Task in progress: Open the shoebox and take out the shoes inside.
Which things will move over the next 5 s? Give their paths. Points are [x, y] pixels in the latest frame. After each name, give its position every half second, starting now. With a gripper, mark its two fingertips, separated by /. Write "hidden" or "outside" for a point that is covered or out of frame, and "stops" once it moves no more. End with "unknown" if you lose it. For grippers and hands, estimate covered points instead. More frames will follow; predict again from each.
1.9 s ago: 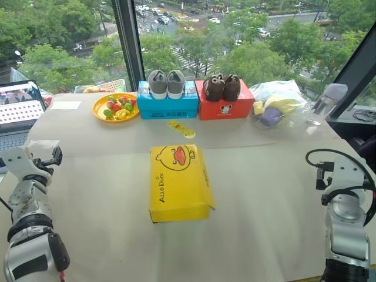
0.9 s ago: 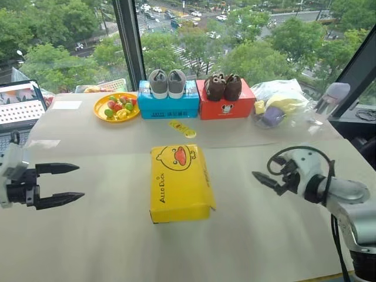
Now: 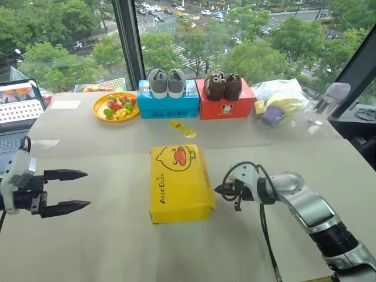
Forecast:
yellow duck shoebox: [181, 184] [181, 180] [173, 173] [145, 188] stops
left gripper: [88, 175]/[91, 202] [93, 174]/[96, 202] [90, 167]/[92, 197] [85, 150]/[88, 183] [95, 156]/[98, 188] [110, 160]/[110, 191] [117, 160]/[115, 189] [125, 157]/[121, 185] [131, 159]/[128, 187] [132, 160]/[129, 188] [133, 162]/[130, 190]
right gripper: [214, 190]/[216, 187] [204, 177]/[206, 175] [172, 152]/[173, 148] [130, 183]/[133, 180] [163, 152]/[166, 149] [182, 166]/[191, 154] [173, 161]/[180, 146] [183, 167]/[184, 153] [204, 175]/[203, 152] [193, 181]/[186, 164] [183, 187]/[169, 176]

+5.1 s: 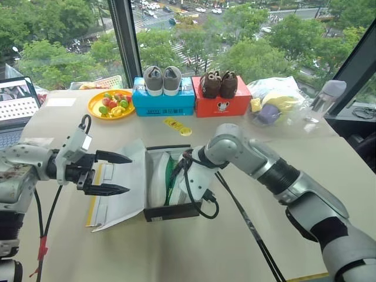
yellow duck shoebox: [146, 186] [149, 180] [152, 174] [155, 175] [155, 175] [155, 175] [155, 175] [155, 175] [155, 175] [162, 169] [171, 161]
green shoe with white sole: [179, 182] [172, 173] [165, 164] [199, 156] [256, 149] [267, 156] stops
green shoe with white sole: [160, 182] [161, 178] [161, 175] [169, 173] [172, 175] [172, 175] [172, 175] [172, 175] [172, 175] [173, 167] [175, 157]
left gripper: [132, 162]/[130, 190] [132, 162]/[130, 190] [132, 163]/[129, 191] [132, 163]/[129, 191] [133, 163]/[130, 190] [133, 161]/[130, 189] [134, 160]/[131, 188] [137, 159]/[135, 187] [140, 156]/[139, 184] stops
right gripper: [183, 187]/[170, 178] [177, 178]/[169, 168] [171, 170]/[168, 159] [199, 162]/[199, 152] [249, 157]/[252, 148] [254, 162]/[263, 155] [220, 130]/[228, 108] [191, 162]/[185, 143] [178, 184]/[166, 174] [178, 172]/[169, 162] [178, 156]/[172, 147]

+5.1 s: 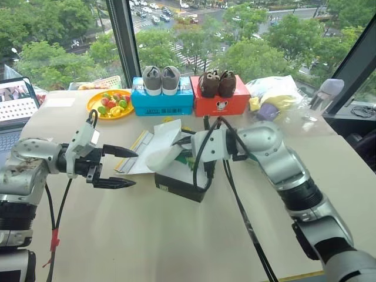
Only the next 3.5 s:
yellow duck shoebox: [173, 160] [173, 160] [171, 160] [166, 161] [163, 162] [164, 162] [169, 162] [173, 163]
green shoe with white sole: [267, 156] [267, 156] [265, 156] [260, 154] [258, 153] [260, 153] [265, 156] [269, 157]
green shoe with white sole: [175, 155] [243, 136] [294, 133] [297, 164] [293, 178] [289, 180] [294, 183] [299, 186]
left gripper: [139, 156]/[137, 183] [138, 159]/[135, 187] [139, 160]/[136, 188] [143, 159]/[139, 186] [144, 158]/[140, 186] [142, 158]/[139, 185] [134, 156]/[140, 178] [100, 175]/[123, 177]
right gripper: [178, 153]/[173, 145] [250, 135]/[255, 129] [303, 134]/[315, 130] [305, 165]/[316, 161] [297, 183]/[305, 177] [294, 180]/[301, 176] [296, 170]/[314, 168] [247, 194]/[267, 190]

